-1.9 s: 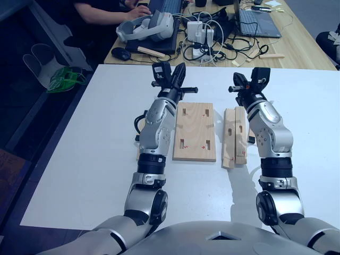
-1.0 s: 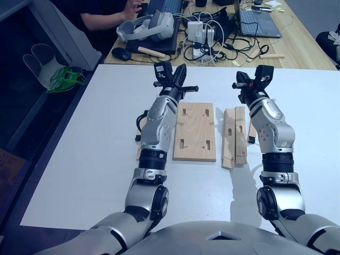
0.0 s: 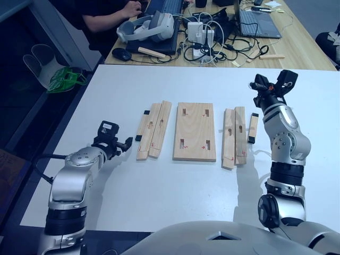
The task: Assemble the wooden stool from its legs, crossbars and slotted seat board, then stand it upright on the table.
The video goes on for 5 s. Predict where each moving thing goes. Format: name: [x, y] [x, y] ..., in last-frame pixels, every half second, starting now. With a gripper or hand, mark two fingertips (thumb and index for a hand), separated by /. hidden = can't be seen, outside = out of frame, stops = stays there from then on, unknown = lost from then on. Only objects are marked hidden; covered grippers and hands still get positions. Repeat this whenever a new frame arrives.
wooden crossbar with black ends: [142, 125] [142, 125] [142, 125] [142, 125] [144, 114] [168, 58] [184, 25] [191, 36] [197, 43] [200, 43] [207, 48]
left gripper: [113, 135]/[131, 138] [125, 141]/[143, 144] [130, 140]/[145, 143] [131, 137]/[142, 138] [134, 126]/[143, 128] [152, 76]/[164, 83] [163, 46]/[177, 56] [170, 55]/[182, 65] [175, 61]/[186, 71] [177, 61]/[188, 71] [173, 59]/[185, 69]
right gripper: [256, 75]/[258, 74] [258, 76]/[260, 75] [256, 73]/[258, 72] [255, 73]/[257, 72] [247, 68]/[250, 67] [207, 49]/[209, 47] [183, 40]/[185, 37] [187, 32]/[189, 26] [195, 25]/[196, 18] [201, 24]/[201, 19] [207, 31]/[209, 26]
human hand on the left: [138, 3]/[141, 8] [138, 3]/[141, 8] [138, 4]/[142, 8] [139, 5]/[143, 9] [141, 2]/[147, 3] [139, 2]/[143, 5] [138, 2]/[141, 6] [139, 1]/[143, 6] stops

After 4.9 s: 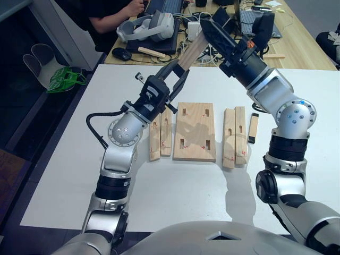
wooden crossbar with black ends: [201, 43] [229, 72] [258, 101] [233, 116] [236, 121] [236, 121] [227, 114] [219, 105] [222, 102] [223, 102] [225, 101]
wooden leg marked 2: [229, 138] [229, 138] [229, 138] [232, 139] [232, 139] [231, 138] [223, 130] [216, 121] [218, 118] stops
left gripper: [178, 59]/[189, 70] [155, 59]/[169, 67] [131, 58]/[150, 64] [143, 58]/[161, 63] [146, 63]/[164, 69] [146, 65]/[163, 70] [145, 64]/[161, 69] [145, 64]/[161, 69] [147, 66]/[163, 70] [149, 65]/[165, 69] [150, 64]/[166, 69]
right gripper: [201, 24]/[202, 19] [231, 58]/[235, 56] [261, 93]/[267, 94] [234, 99]/[241, 99] [236, 101]/[243, 100] [238, 102]/[245, 101] [229, 96]/[236, 95] [221, 90]/[228, 89] [221, 89]/[230, 88] [218, 77]/[230, 78] [217, 70]/[231, 71]

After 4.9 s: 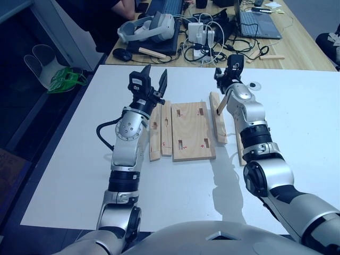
wooden crossbar with black ends: [224, 101] [229, 100] [233, 99] [240, 105] [243, 110] [241, 99] [237, 80] [231, 63] [212, 51] [204, 47] [205, 46]
wooden leg marked 2: [218, 117] [219, 117] [220, 117] [223, 116] [225, 116] [222, 106] [217, 91] [211, 78] [199, 77] [194, 76] [193, 76]
left gripper: [150, 64]/[166, 69] [150, 65]/[166, 69] [150, 65]/[166, 70] [150, 65]/[166, 69] [150, 65]/[165, 69] [148, 63]/[164, 65] [147, 59]/[162, 59] [148, 56]/[162, 54] [160, 57]/[170, 53] [165, 58]/[172, 54] [165, 57]/[171, 54]
right gripper: [217, 68]/[231, 69] [217, 79]/[230, 79] [218, 89]/[230, 90] [220, 97]/[231, 97] [219, 103]/[229, 102] [216, 98]/[225, 96] [212, 86]/[220, 83] [205, 76]/[212, 72] [187, 77]/[191, 69] [179, 78]/[181, 68] [178, 78]/[180, 68]

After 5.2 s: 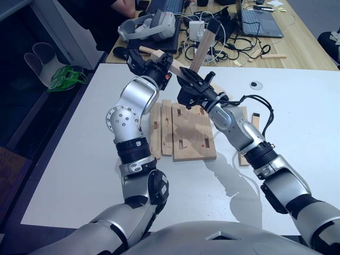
wooden crossbar with black ends: [205, 46] [199, 45] [216, 44] [191, 58] [170, 79] [175, 95] [174, 80] [170, 91] [166, 102] [165, 114] [172, 115]
wooden leg marked 1: [155, 132] [155, 132] [155, 132] [155, 132] [155, 132] [155, 132] [140, 130] [139, 129] [137, 129] stops
wooden leg marked 3: [167, 128] [167, 128] [167, 128] [167, 128] [167, 128] [167, 128] [153, 126] [152, 125] [150, 124] stops
wooden leg marked 2: [192, 75] [180, 69] [191, 61] [164, 67] [143, 81] [149, 90] [146, 75] [143, 85] [140, 94] [140, 104] [146, 108]
slotted wooden seat board: [192, 131] [192, 131] [192, 131] [192, 131] [192, 131] [192, 131] [178, 129] [176, 128] [175, 127] [174, 128] [179, 129]
left gripper: [164, 56]/[171, 54] [155, 49]/[161, 45] [167, 43]/[176, 40] [144, 49]/[152, 46] [127, 61]/[135, 61] [137, 64]/[145, 68] [133, 51]/[141, 53] [132, 61]/[140, 63] [132, 70]/[139, 73] [133, 81]/[141, 84] [137, 85]/[147, 87]
right gripper: [177, 77]/[180, 67] [164, 104]/[167, 83] [199, 89]/[200, 83] [218, 100]/[221, 97] [234, 111]/[237, 110] [227, 120]/[228, 118] [197, 138]/[198, 137] [205, 125]/[207, 123] [214, 111]/[216, 109] [222, 100]/[223, 98] [231, 93]/[233, 91]

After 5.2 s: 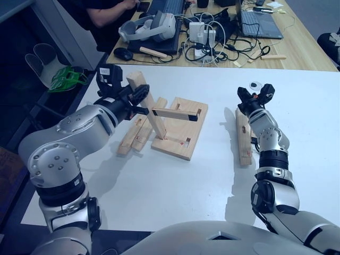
wooden crossbar with black ends: [175, 114] [180, 118] [182, 116] [187, 110] [197, 108] stops
wooden leg marked 1: [136, 128] [136, 128] [136, 128] [136, 128] [136, 128] [136, 128] [136, 128] [137, 127] [137, 126] [139, 124] [144, 122]
wooden leg marked 2: [148, 107] [154, 108] [155, 108] [161, 103] [172, 100] [170, 99] stops
slotted wooden seat board: [181, 127] [184, 128] [186, 126] [192, 114] [198, 113] stops
left gripper: [137, 84]/[149, 86] [146, 87]/[157, 88] [146, 86]/[157, 88] [151, 88]/[161, 90] [167, 84]/[179, 86] [102, 91]/[127, 96] [109, 127]/[130, 133] [117, 136]/[134, 141] [120, 136]/[135, 141] [124, 134]/[138, 138] [129, 132]/[143, 137]
right gripper: [238, 89]/[240, 87] [192, 145]/[192, 143] [179, 166]/[180, 164] [183, 144]/[184, 142] [199, 159]/[200, 157] [197, 158]/[199, 156] [196, 157]/[197, 155] [195, 156]/[196, 154] [194, 154]/[195, 153] stops
human hand on the left: [134, 1]/[139, 3] outside outside [142, 1]/[146, 5] [140, 1]/[145, 1] [139, 1]/[145, 4] [140, 1]/[145, 4] [142, 1]/[147, 5] stops

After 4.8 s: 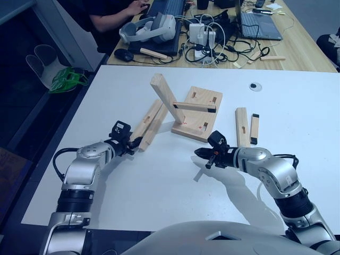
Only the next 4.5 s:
wooden crossbar with black ends: [194, 107] [194, 107] [194, 107] [194, 107] [204, 109] [209, 109] [207, 108] stops
wooden leg marked 1: [144, 123] [144, 122] [149, 123] [155, 124] [160, 128] [144, 104] [130, 22] [156, 5] [191, 7] [198, 5]
wooden leg marked 3: [155, 125] [155, 125] [160, 127] [166, 129] [170, 130] stops
wooden leg marked 2: [168, 100] [168, 100] [168, 100] [168, 100] [177, 104] [182, 107] [179, 107] stops
left gripper: [130, 133]/[142, 138] [129, 132]/[143, 137] [134, 132]/[147, 138] [140, 132]/[152, 139] [142, 134]/[154, 143] [128, 116]/[140, 123] [114, 22]/[140, 25] [134, 3]/[160, 15] [161, 6]/[183, 32] [164, 1]/[186, 33]
right gripper: [194, 152]/[195, 151] [193, 151]/[194, 150] [193, 151]/[194, 149] [192, 150]/[193, 149] [191, 148]/[193, 147] [191, 141]/[192, 140] [240, 28]/[247, 28] [249, 0]/[260, 0] stops
human hand on the left: [143, 2]/[149, 4] [143, 2]/[148, 6] [143, 2]/[147, 6] [142, 2]/[147, 7] [142, 2]/[147, 7] [142, 1]/[146, 6] outside outside [138, 1]/[143, 5] [136, 1]/[140, 3]

